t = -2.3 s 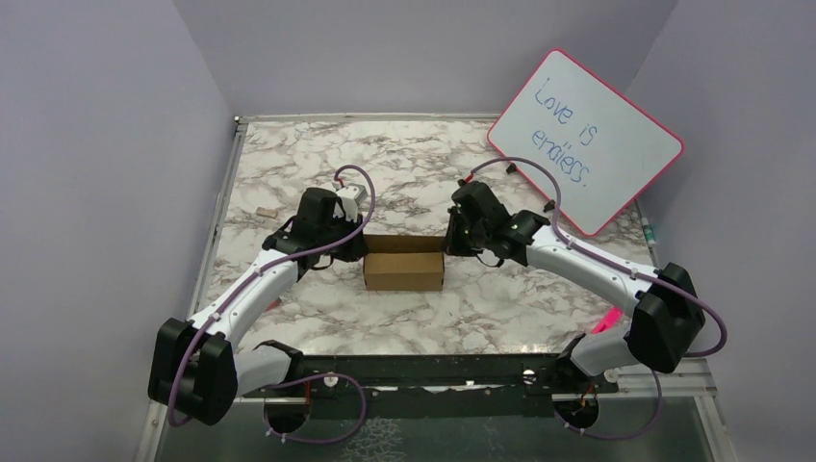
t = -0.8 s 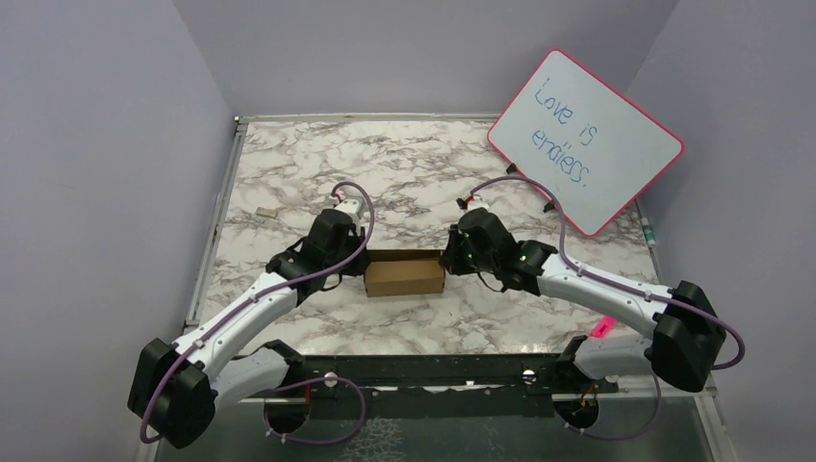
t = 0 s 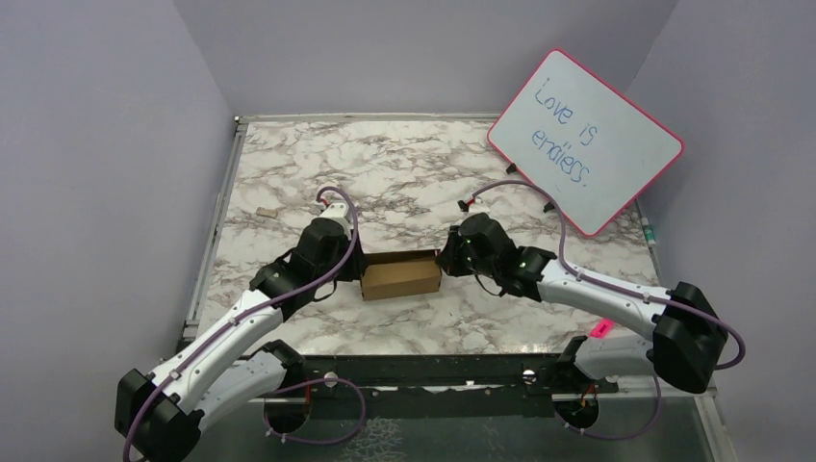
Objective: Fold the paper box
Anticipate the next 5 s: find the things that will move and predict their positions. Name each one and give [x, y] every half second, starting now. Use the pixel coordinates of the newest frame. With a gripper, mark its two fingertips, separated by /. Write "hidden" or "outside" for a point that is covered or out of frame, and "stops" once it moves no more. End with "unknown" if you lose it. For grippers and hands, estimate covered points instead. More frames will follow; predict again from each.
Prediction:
brown cardboard box: [400, 274] [406, 277] [412, 278] [421, 280] [425, 283] stops
robot's left gripper: [360, 261]/[368, 261] [366, 268]/[366, 268] [374, 274]/[374, 274] [382, 273]/[384, 273] [385, 273]/[387, 273] [385, 273]/[388, 273] [373, 280]/[388, 281] [373, 270]/[388, 271] [379, 275]/[385, 275] [387, 278]/[387, 278] [388, 286]/[388, 286]
robot's right gripper: [437, 260]/[438, 260] [441, 260]/[442, 260] [445, 259]/[446, 259] [454, 261]/[455, 260] [465, 269]/[467, 269] [466, 274]/[467, 273] [467, 276]/[474, 275] [460, 264]/[474, 261] [464, 262]/[469, 261] [465, 264]/[465, 264] [465, 269]/[466, 269]

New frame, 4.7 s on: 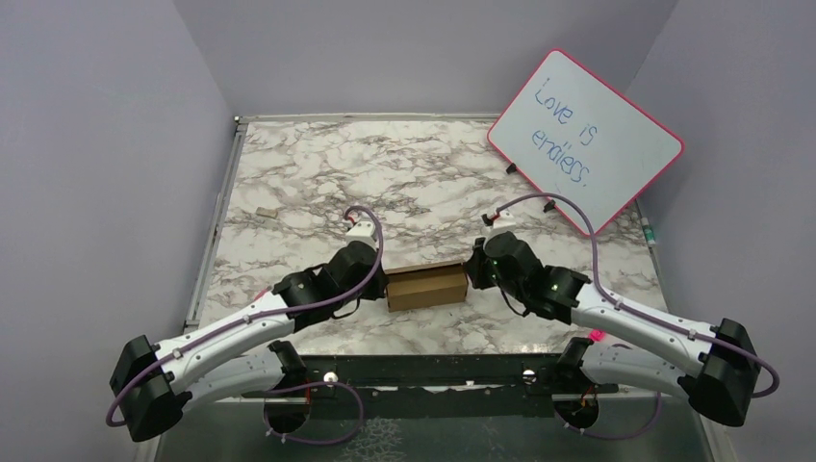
brown cardboard box: [427, 286] [426, 287] [426, 288] [426, 290] [428, 295] [426, 297] [426, 297] [427, 293] [426, 284] [413, 287] [404, 288]
robot's left gripper: [388, 281]/[388, 281] [384, 292]/[389, 292] [374, 294]/[388, 295] [382, 319]/[385, 319] [390, 306]/[393, 305] [376, 276]/[379, 275] [381, 279]/[383, 278] [391, 288]/[392, 288] [393, 284]/[393, 284] [388, 264]/[389, 264] [382, 250]/[385, 249]
robot's right gripper: [465, 266]/[465, 266] [464, 270]/[465, 270] [454, 260]/[472, 253] [421, 252]/[435, 244] [425, 270]/[437, 263] [427, 267]/[439, 261] [414, 250]/[426, 246] [403, 260]/[410, 258] [400, 261]/[406, 258] [398, 250]/[404, 247] [413, 243]/[423, 239]

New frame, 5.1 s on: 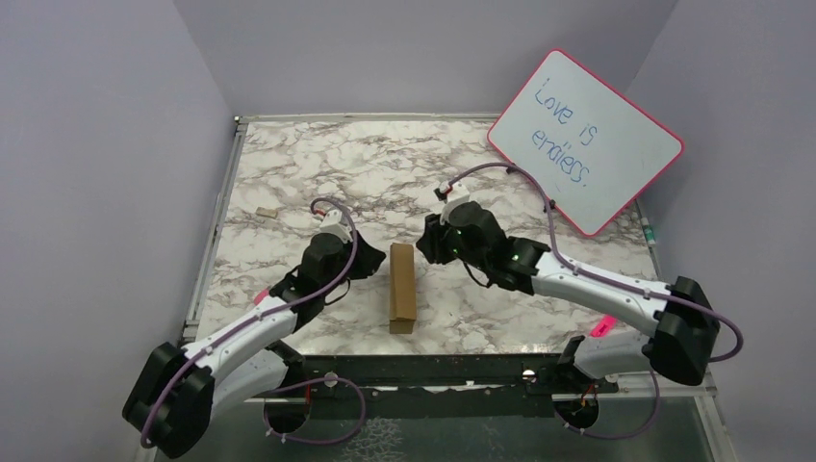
brown cardboard box: [403, 288] [403, 289] [404, 290] [407, 289] [409, 289] [411, 291] [418, 292] [425, 285] stops
robot's left gripper: [380, 254]/[384, 253] [384, 294]/[387, 293] [389, 303]/[392, 303] [389, 303]/[393, 302] [390, 304]/[394, 303] [389, 304]/[393, 304] [387, 300]/[392, 300] [380, 284]/[393, 283] [387, 294]/[403, 292] [390, 299]/[404, 297] [393, 299]/[399, 299]
robot's right gripper: [417, 244]/[427, 240] [410, 299]/[417, 293] [401, 305]/[407, 300] [399, 301]/[406, 296] [410, 308]/[414, 304] [401, 317]/[402, 315] [398, 312]/[400, 310] [417, 274]/[430, 267] [454, 243]/[470, 243] [451, 246]/[459, 246] [448, 246]/[451, 246]

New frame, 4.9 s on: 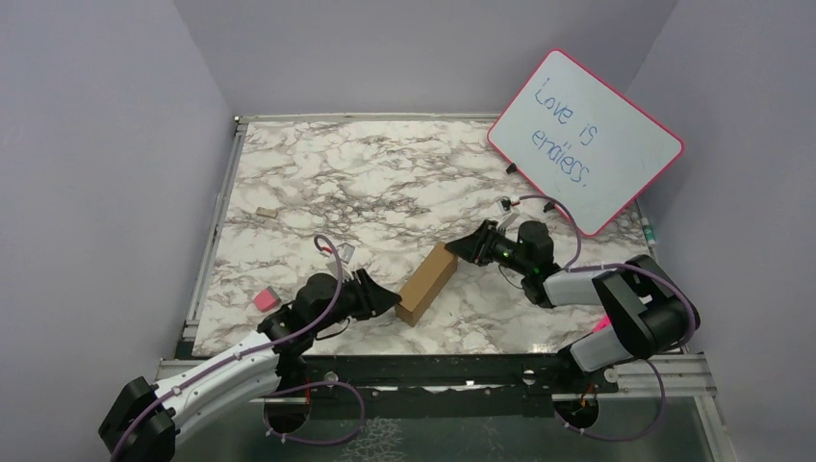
brown cardboard box: [427, 285] [427, 285] [428, 285] [430, 287] [430, 287] [428, 286] [423, 282] [417, 255] [419, 244] [427, 246] [427, 246]
robot's left gripper: [393, 299]/[400, 298] [396, 300]/[399, 300] [389, 296]/[397, 296] [376, 263]/[401, 269] [404, 259]/[428, 273] [419, 264]/[443, 280] [424, 266]/[440, 276] [391, 243]/[405, 238] [409, 239]/[420, 226] [388, 246]/[408, 227] [329, 238]/[359, 222]
robot's right gripper: [448, 246]/[451, 246] [448, 246]/[451, 246] [450, 244]/[456, 244] [462, 231]/[482, 224] [504, 241]/[534, 233] [519, 244]/[551, 239] [518, 244]/[550, 239] [518, 244]/[549, 240] [517, 245]/[549, 240] [517, 245]/[549, 240] [526, 239]/[560, 236]

